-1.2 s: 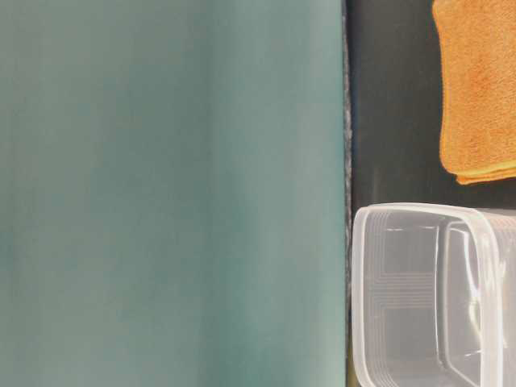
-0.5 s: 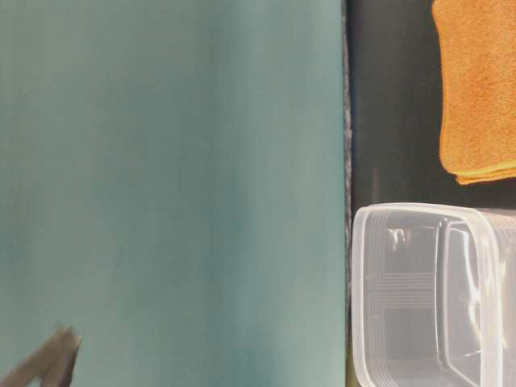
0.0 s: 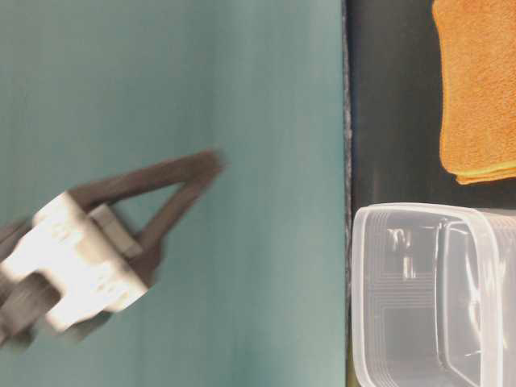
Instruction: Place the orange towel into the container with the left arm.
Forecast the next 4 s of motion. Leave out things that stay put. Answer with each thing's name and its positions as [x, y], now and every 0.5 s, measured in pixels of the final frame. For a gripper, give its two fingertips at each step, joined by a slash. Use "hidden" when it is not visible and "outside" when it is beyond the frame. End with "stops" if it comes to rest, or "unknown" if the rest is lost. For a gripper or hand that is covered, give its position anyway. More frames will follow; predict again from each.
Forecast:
orange towel: [479, 89] [479, 88] [479, 87] [332, 100] [270, 211] [327, 290] [399, 296] [455, 297] [458, 298]
robot gripper: [222, 164]/[214, 153] [402, 64]/[380, 78] [514, 37]/[495, 49] [329, 74]/[325, 73] [245, 207]/[239, 204] [304, 295]/[298, 292] [359, 319]/[339, 307] [235, 329]/[217, 315] outside

